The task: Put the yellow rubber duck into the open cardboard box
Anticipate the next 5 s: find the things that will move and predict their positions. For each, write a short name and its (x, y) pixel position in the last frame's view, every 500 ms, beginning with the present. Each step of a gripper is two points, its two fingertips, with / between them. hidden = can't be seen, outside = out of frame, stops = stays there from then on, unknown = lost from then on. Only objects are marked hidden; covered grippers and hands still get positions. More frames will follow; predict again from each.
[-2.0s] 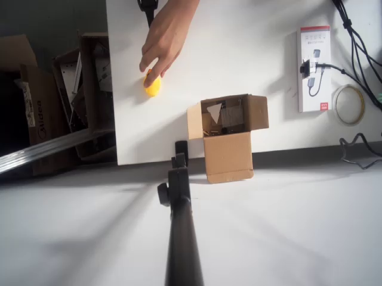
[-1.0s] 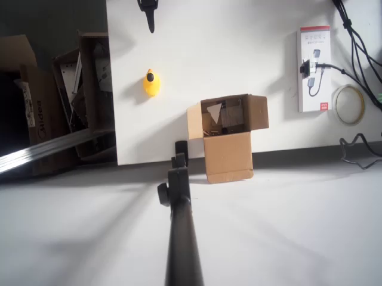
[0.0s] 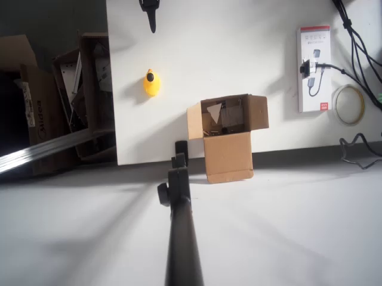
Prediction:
black robot gripper: (153, 33)/(153, 32) (149, 31)/(148, 30) (144, 29)/(144, 28) (142, 35)/(142, 34) (146, 54)/(145, 53) (149, 73)/(149, 71) (151, 82)/(149, 73) (153, 86)/(151, 74) (154, 86)/(151, 73) (152, 89)/(149, 73) (148, 85)/(147, 71)

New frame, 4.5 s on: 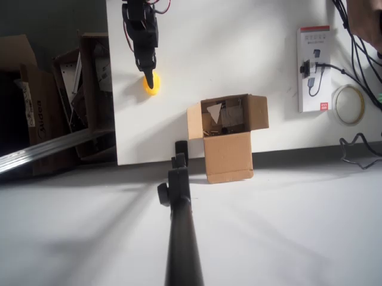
yellow rubber duck: (152, 83) (152, 80) (152, 80) (152, 80) (152, 80) (152, 79) (158, 80) (185, 88) (206, 96) (213, 102) (214, 109)
black robot gripper: (152, 89)/(149, 73) (148, 85)/(147, 71) (150, 88)/(149, 73) (152, 86)/(150, 73) (153, 83)/(151, 73) (152, 80)/(151, 72) (158, 80)/(156, 72) (185, 86)/(182, 79) (207, 92)/(203, 85) (215, 98)/(211, 90) (219, 104)/(212, 93)

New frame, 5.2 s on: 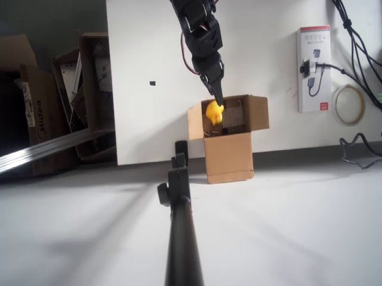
yellow rubber duck: (214, 112) (210, 123) stops
black robot gripper: (220, 106)/(212, 95) (212, 97)/(202, 83) (189, 71)/(180, 55) (163, 43)/(157, 26) (149, 28)/(144, 10) (147, 24)/(143, 8) (149, 25)/(146, 13) (152, 28)/(150, 20) (155, 30)/(154, 28) stops

